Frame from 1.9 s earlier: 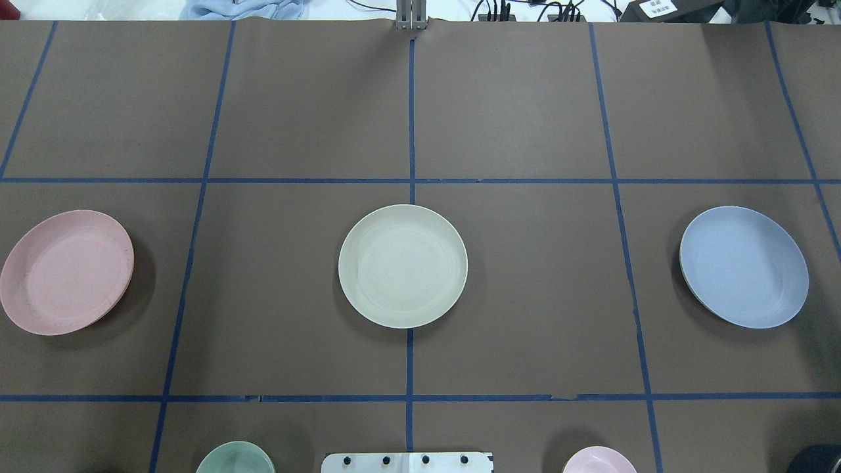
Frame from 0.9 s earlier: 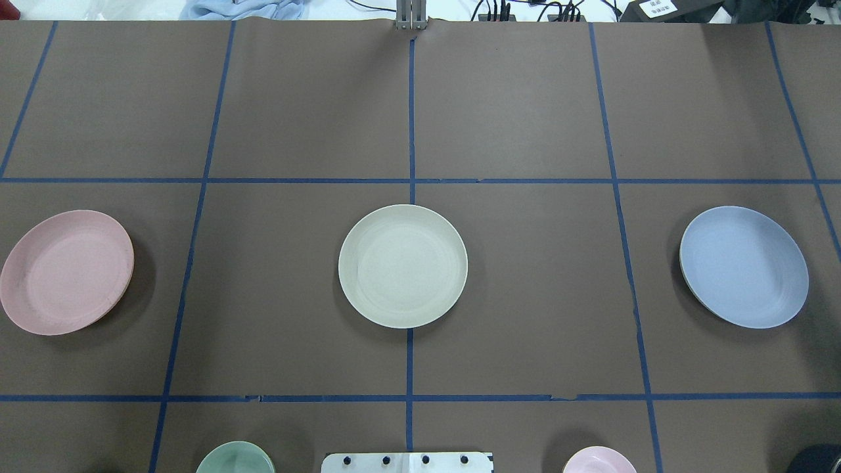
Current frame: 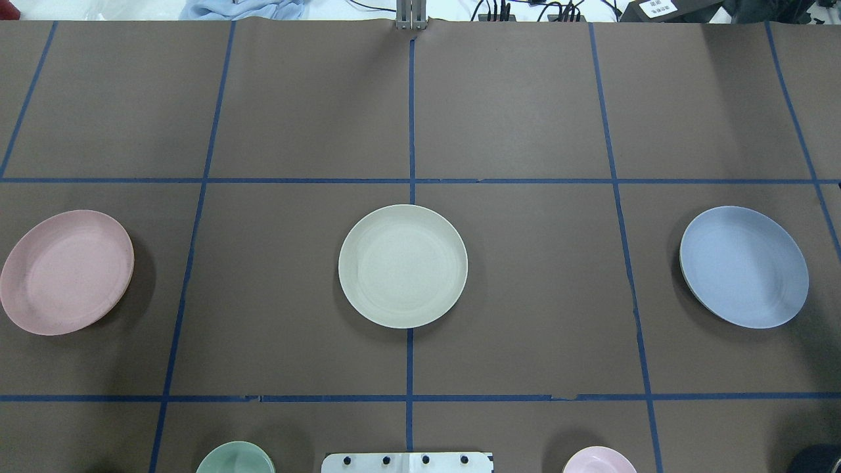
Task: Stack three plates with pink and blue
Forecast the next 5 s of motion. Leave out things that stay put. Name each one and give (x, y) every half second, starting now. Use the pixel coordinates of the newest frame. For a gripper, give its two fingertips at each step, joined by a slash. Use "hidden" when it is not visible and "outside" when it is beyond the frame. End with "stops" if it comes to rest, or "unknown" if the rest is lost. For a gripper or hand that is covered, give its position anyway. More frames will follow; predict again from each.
pink plate: (67, 272) (67, 272) (67, 272) (70, 271) (92, 268) (151, 243) (275, 211) (387, 235) (408, 254) (406, 262) (405, 264)
robot's left gripper: outside outside/(29, 255) (16, 250)/(43, 260) (31, 254)/(48, 260) (45, 253)/(46, 254) (93, 227)/(95, 227) (219, 219)/(221, 218) (335, 248)/(337, 247) (351, 269)/(353, 268) (350, 274)/(353, 273) (315, 276)/(349, 263)

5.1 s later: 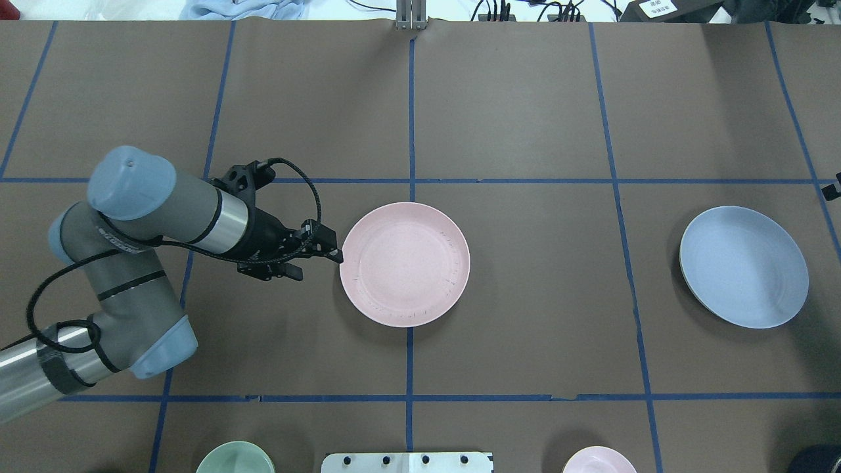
blue plate: (744, 267) (744, 267) (744, 267) (744, 267) (744, 267) (729, 259) (715, 250) (655, 248) (533, 252) (424, 258) (396, 272)
robot's left gripper: (301, 270)/(337, 255) (247, 238)/(281, 229) (222, 228)/(255, 220) (220, 227)/(254, 219) (218, 228)/(252, 220) (214, 229)/(248, 221) (213, 230)/(247, 222) (202, 234)/(235, 228) (186, 234)/(220, 230) stops
robot's right gripper: outside outside (825, 240)/outside (821, 254)/outside (818, 263)/outside (826, 269)/(829, 270) (811, 268)/(813, 269) (726, 225)/(728, 226) (566, 243)/(568, 244) (485, 288)/(488, 289) (464, 292)/(467, 293)

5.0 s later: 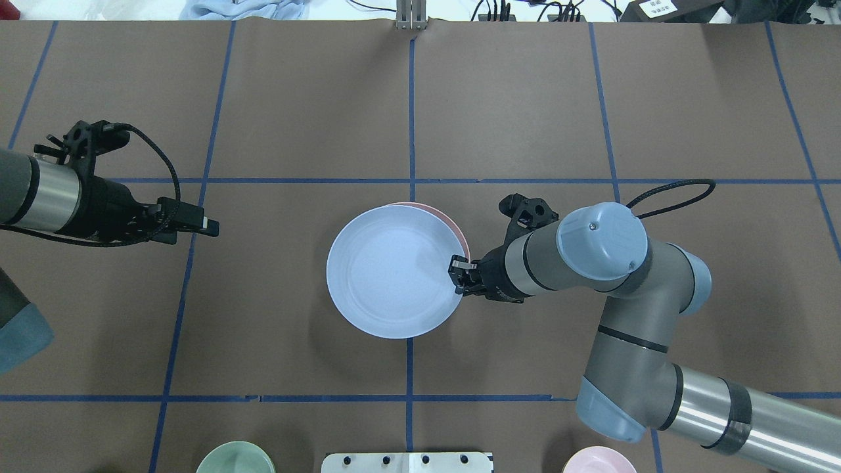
robot's left gripper: (183, 234)/(218, 229) (183, 234)/(219, 229) (182, 234)/(219, 229) (182, 233)/(218, 229) (144, 221)/(181, 226) (46, 189)/(81, 208) outside/(12, 181) outside outside outside outside
robot's right gripper: (464, 292)/(467, 293) (463, 284)/(465, 285) (467, 280)/(476, 284) (477, 255)/(516, 274) (579, 229)/(627, 249) (748, 206)/(801, 214) outside outside outside outside outside

